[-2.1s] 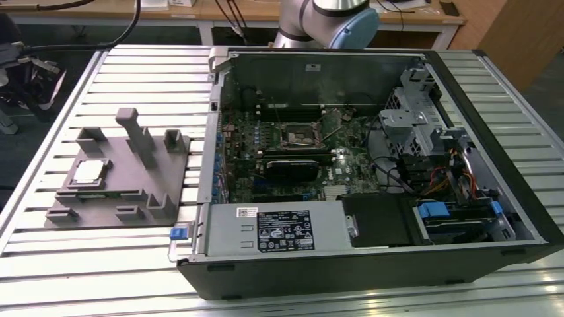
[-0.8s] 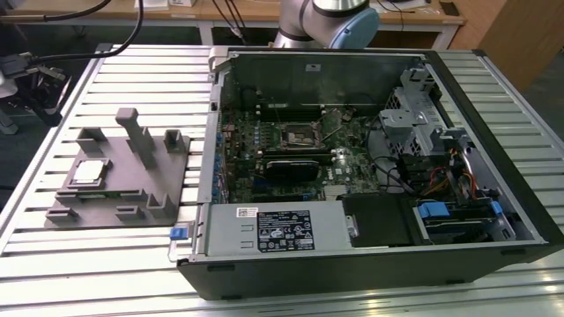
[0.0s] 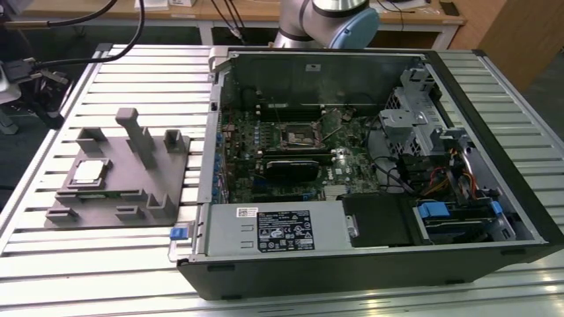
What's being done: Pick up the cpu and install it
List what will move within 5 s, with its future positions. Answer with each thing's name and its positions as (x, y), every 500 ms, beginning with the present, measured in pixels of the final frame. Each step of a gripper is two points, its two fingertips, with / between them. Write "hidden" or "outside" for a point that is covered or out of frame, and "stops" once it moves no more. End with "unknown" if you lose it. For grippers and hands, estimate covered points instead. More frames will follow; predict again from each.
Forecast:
gripper: (63, 130)/(62, 130) (64, 132)/(64, 132) (67, 135)/(66, 135) (73, 137)/(61, 137) (80, 139)/(53, 138) (85, 141)/(50, 140) (86, 144)/(51, 143) (88, 147)/(54, 146) (91, 150)/(57, 150) (93, 153)/(60, 153) (94, 155)/(61, 155)

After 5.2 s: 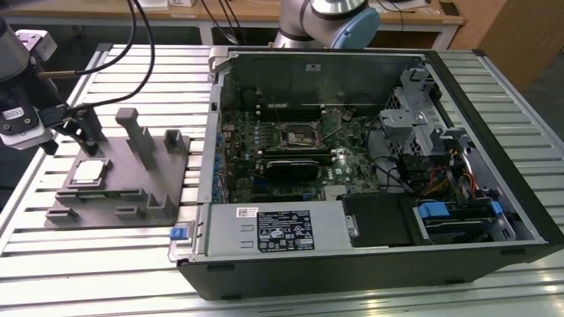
gripper: (96, 156)/(60, 155) (97, 157)/(61, 156) (98, 159)/(62, 158) (100, 160)/(64, 160) (101, 164)/(66, 164) (103, 167)/(68, 167) (104, 170)/(69, 170) (105, 170)/(70, 170) stops

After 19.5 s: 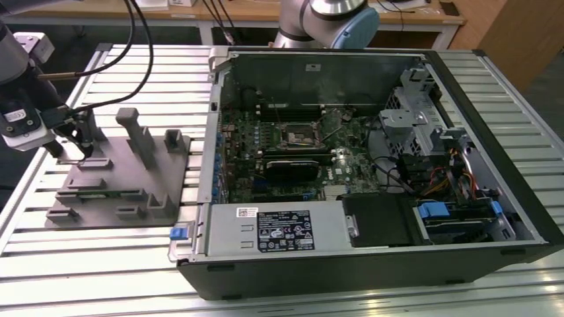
square silver CPU: (71, 151) (70, 150) (69, 149) (68, 148) (67, 147) (66, 145) (65, 144) (63, 142) (60, 139) (54, 131) (47, 123)
gripper: (91, 157)/(65, 157) (90, 156)/(64, 156) (89, 154)/(63, 155) (88, 153)/(61, 153) (87, 151)/(60, 151) (86, 150)/(59, 150) (85, 148)/(58, 149) (84, 147)/(57, 147) (82, 143)/(54, 144) (77, 137)/(48, 137) (71, 128)/(41, 129)

